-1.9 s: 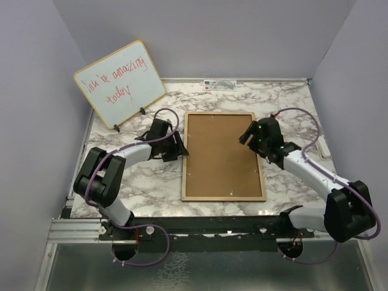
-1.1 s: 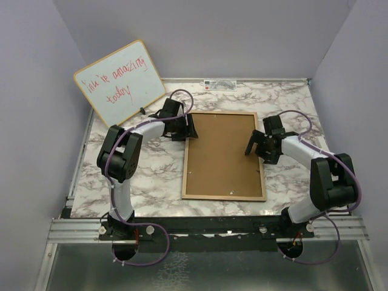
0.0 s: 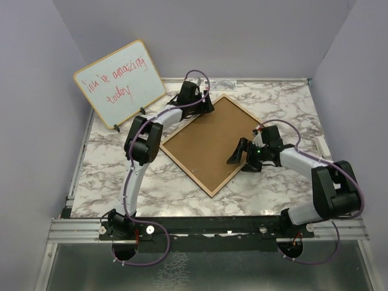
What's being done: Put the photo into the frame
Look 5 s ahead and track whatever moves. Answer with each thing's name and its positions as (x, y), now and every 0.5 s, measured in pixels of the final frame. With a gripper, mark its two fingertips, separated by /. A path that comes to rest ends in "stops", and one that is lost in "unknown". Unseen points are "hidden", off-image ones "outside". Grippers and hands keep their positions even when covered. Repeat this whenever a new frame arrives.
picture frame with landscape photo: (216, 142) (221, 150) (223, 152) (225, 152) (228, 153) (226, 157) stops
robot's left gripper: (201, 111)/(214, 110) (192, 119)/(210, 118) (163, 163)/(183, 160) (171, 169)/(189, 165) (171, 153)/(188, 148) (173, 138)/(189, 133) (171, 146)/(182, 141) (173, 148)/(178, 146) stops
robot's right gripper: (228, 161)/(242, 168) (247, 127)/(265, 134) (261, 108)/(277, 117) (254, 112)/(268, 120) (256, 124)/(268, 134) (261, 136)/(274, 146) (214, 142)/(219, 143) (188, 160)/(188, 160) (186, 166)/(186, 166) (183, 169)/(184, 169) (181, 168)/(181, 168)

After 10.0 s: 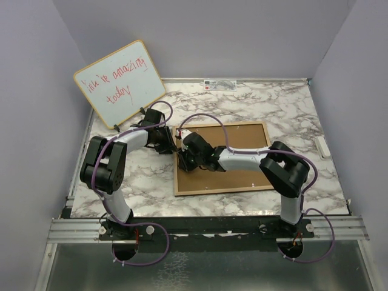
robot's right gripper: (179, 167)/(182, 165) (179, 166)/(181, 165) (180, 164)/(181, 164) (180, 165)/(181, 164) (179, 164)/(180, 163) (180, 162)/(182, 161) (184, 158)/(186, 157) (181, 163)/(182, 163) (179, 163)/(180, 162) (178, 159)/(181, 158) (181, 154)/(185, 153)

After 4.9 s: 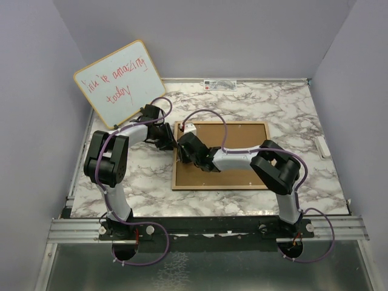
robot's left gripper: (174, 149)/(178, 147) (172, 139)/(181, 136) (177, 105)/(190, 104) (183, 114)/(194, 113) (182, 117)/(192, 116) (176, 129)/(182, 129) (182, 159)/(188, 159) (176, 153)/(189, 153) (171, 152)/(184, 149) (175, 162)/(184, 159) (174, 166)/(183, 163)
robot's right gripper: (180, 154)/(184, 152) (196, 152)/(203, 151) (215, 152)/(226, 152) (220, 187)/(232, 187) (223, 195)/(237, 198) (233, 169)/(248, 174) (247, 154)/(262, 160) (217, 122)/(230, 127) (197, 117)/(209, 121) (197, 127)/(208, 129) (201, 130)/(204, 131)

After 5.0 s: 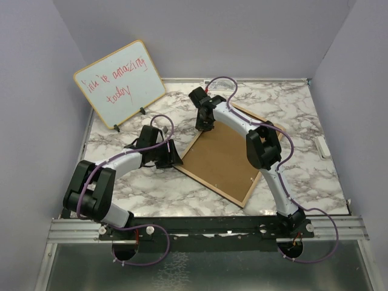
picture frame with landscape photo: (230, 151) (229, 152) (226, 149) (225, 146) (219, 139) (200, 117) (184, 104) (193, 107) (198, 110) (202, 112) (212, 118)
robot's left gripper: (174, 166)/(183, 163) (171, 162)/(186, 158) (181, 152)/(192, 148) (192, 150)/(194, 148) (189, 143)/(192, 142) (176, 110)/(180, 110) (168, 88)/(172, 88) (186, 100)/(190, 103) (192, 107)/(197, 110) (199, 109)/(204, 112) (212, 106)/(230, 118)
robot's right gripper: (201, 130)/(204, 131) (199, 132)/(200, 132) (196, 128)/(197, 128) (193, 127)/(195, 128) (191, 115)/(204, 120) (212, 95)/(226, 101) (217, 95)/(231, 103) (215, 80)/(230, 93) (210, 75)/(224, 89) (211, 85)/(222, 95) (226, 95)/(232, 100)

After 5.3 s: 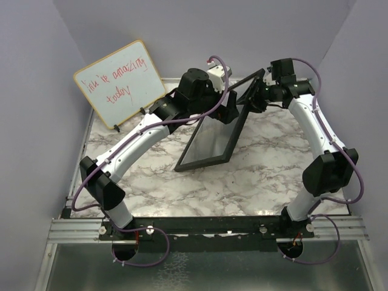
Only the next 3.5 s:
picture frame with landscape photo: (219, 123) (217, 136) (215, 139) (215, 141) (215, 142) (212, 144) (209, 144) (209, 144)
robot's left gripper: (220, 103)/(238, 113) (191, 104)/(209, 103) (172, 121)/(190, 120) (172, 121)/(189, 120) (176, 129)/(187, 128) (174, 143)/(179, 142) (162, 145)/(170, 143) (142, 119)/(158, 116)
robot's right gripper: (236, 104)/(242, 109) (240, 126)/(246, 130) (239, 130)/(245, 135) (247, 130)/(259, 138) (248, 130)/(258, 137) (242, 129)/(246, 133) (247, 117)/(254, 123) (282, 107)/(294, 117)

